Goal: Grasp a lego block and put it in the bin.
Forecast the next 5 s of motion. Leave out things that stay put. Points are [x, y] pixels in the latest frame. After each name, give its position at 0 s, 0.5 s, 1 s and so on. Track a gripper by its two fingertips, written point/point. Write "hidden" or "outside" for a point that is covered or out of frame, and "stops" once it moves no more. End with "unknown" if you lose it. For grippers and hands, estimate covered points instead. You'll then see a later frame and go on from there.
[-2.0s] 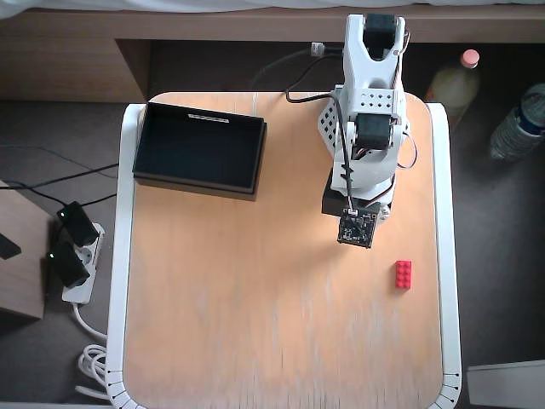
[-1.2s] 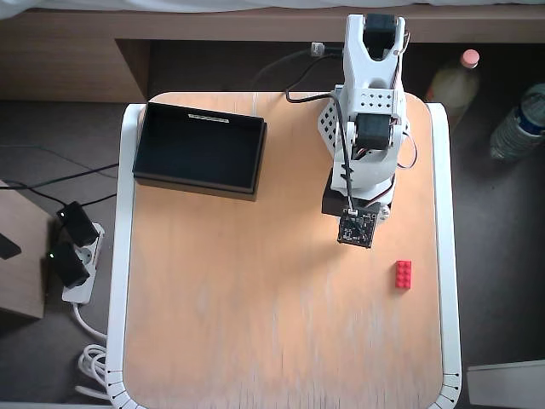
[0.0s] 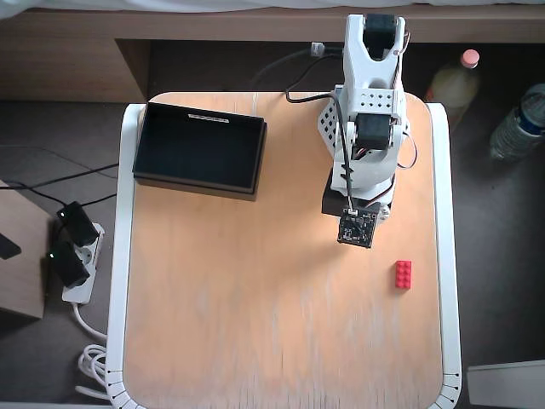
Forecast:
gripper: [369, 307]/[369, 307] [369, 307]/[369, 307] [369, 307]/[369, 307] [367, 307]/[367, 307] [368, 318]/[368, 318] [369, 347]/[369, 347] [404, 375]/[404, 375] [445, 373]/[443, 372] [445, 380]/[431, 371] [447, 388]/[431, 379] [456, 388]/[439, 379]

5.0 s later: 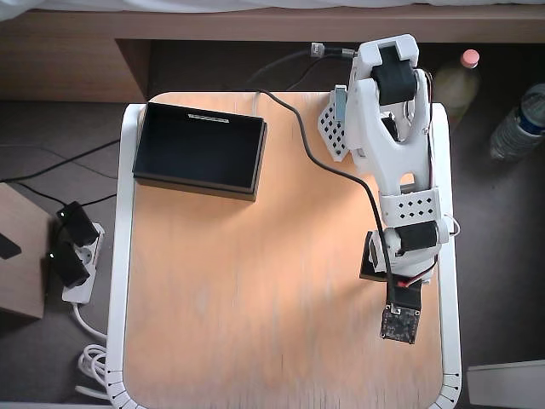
red lego brick: hidden hidden hidden hidden hidden hidden [229, 181] [227, 167] hidden hidden hidden
gripper: [456, 388]/[439, 379] [456, 389]/[441, 381] [456, 388]/[450, 385] [415, 396]/[410, 392] [325, 371]/[323, 367] [196, 307]/[198, 304] [118, 211]/[122, 210] [104, 187]/[109, 186] [92, 169]/[97, 169] stops

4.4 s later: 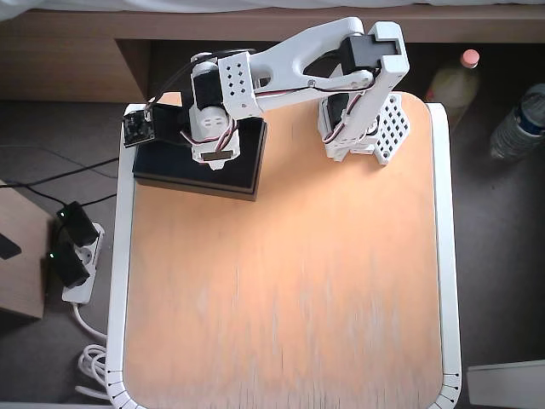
gripper: [90, 172]/[96, 172] [89, 170]/[98, 170] [85, 172]/[92, 172] [146, 235]/[146, 235] [294, 264]/[294, 264] [353, 272]/[353, 272] [355, 289]/[355, 289] [354, 304]/[353, 304] stops

